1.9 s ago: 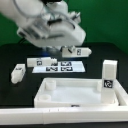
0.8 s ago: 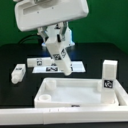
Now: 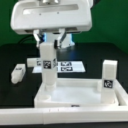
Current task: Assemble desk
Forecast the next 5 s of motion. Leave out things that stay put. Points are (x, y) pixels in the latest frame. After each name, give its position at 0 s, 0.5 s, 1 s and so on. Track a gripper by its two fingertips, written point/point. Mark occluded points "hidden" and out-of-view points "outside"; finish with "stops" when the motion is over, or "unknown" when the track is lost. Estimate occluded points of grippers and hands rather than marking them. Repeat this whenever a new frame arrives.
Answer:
white table leg: (49, 64) (44, 70) (42, 73) (41, 76) (40, 76) (38, 77) (37, 78) (39, 79) (42, 80) (44, 82) (44, 82)
white square tabletop: (77, 94) (77, 94) (76, 94) (75, 94) (74, 95) stops
white table leg: (109, 83) (109, 83) (109, 83) (107, 83) (106, 83) (106, 83) (106, 83) (106, 83) (107, 82) (107, 81) (107, 81)
gripper: (44, 48)/(55, 48) (38, 53)/(49, 53) (37, 57)/(48, 57) (36, 59)/(47, 60) (30, 60)/(51, 61) (29, 61)/(54, 61) (30, 61)/(55, 60) (31, 65)/(55, 63) (42, 64)/(44, 64) (45, 64)/(45, 64) (39, 55)/(52, 54)

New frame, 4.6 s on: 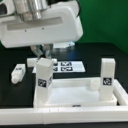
white table leg: (44, 82) (44, 82) (44, 82) (44, 82) (43, 82) (46, 82) stops
white square tabletop: (73, 94) (73, 94) (73, 94) (73, 94) (77, 95) (81, 96) stops
white table leg: (107, 81) (107, 81) (107, 81) (107, 81) (112, 81) (116, 82) stops
gripper: (45, 61)/(45, 61) (37, 55)/(55, 53) (26, 65)/(55, 62) (27, 69)/(54, 68) (34, 69)/(46, 69) (40, 68)/(48, 70) (44, 67)/(46, 71) (39, 66)/(60, 70) (33, 68)/(60, 67) (38, 68)/(54, 67) (41, 67)/(50, 69)

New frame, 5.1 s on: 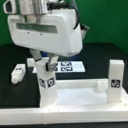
gripper: (42, 67)/(49, 70) (43, 66)/(45, 70) (36, 65)/(56, 70) (35, 68)/(64, 66) (43, 67)/(57, 67) (43, 67)/(51, 69) (43, 66)/(45, 69) (50, 65)/(46, 68) (44, 66)/(56, 70) (40, 67)/(64, 69) (48, 67)/(54, 69)

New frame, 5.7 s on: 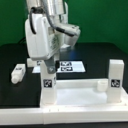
gripper: (55, 68)/(53, 72) (50, 68)/(61, 73) (37, 69)/(61, 70) (44, 70)/(55, 71) (48, 70)/(51, 73) (52, 70)/(51, 73) (45, 69)/(60, 73) (35, 71)/(62, 71) (42, 71)/(53, 71) (43, 70)/(46, 72) (47, 69)/(44, 72)

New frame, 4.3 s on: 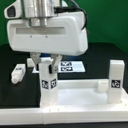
gripper: (42, 70)/(50, 72) (44, 69)/(45, 72) (51, 71)/(49, 75) (46, 71)/(58, 76) (42, 71)/(63, 73) (47, 71)/(55, 73) (54, 72)/(53, 76) (57, 72)/(52, 76) (70, 57)/(64, 65) (70, 59)/(65, 67) (78, 57)/(79, 66)

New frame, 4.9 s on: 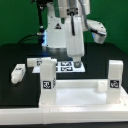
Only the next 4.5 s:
white table leg: (48, 84) (48, 84) (48, 84) (49, 82) (48, 80) (50, 75) (68, 71) (106, 67) (125, 63) (125, 63)
white square tabletop: (80, 96) (80, 96) (80, 96) (80, 95) (80, 93) (81, 87) (90, 80) (97, 77) (102, 73) (102, 73)
white table leg: (115, 83) (115, 83) (115, 83) (114, 82) (113, 80) (113, 73) (123, 61) (127, 52) (116, 46) (116, 46)
gripper: (79, 57)/(79, 66) (77, 60)/(78, 68) (80, 77)/(81, 85) (78, 80)/(80, 87) (79, 83)/(79, 84) (79, 76)/(80, 76) (82, 70)/(82, 70) (80, 67)/(82, 67) (77, 67)/(78, 67) (77, 67)/(78, 67)

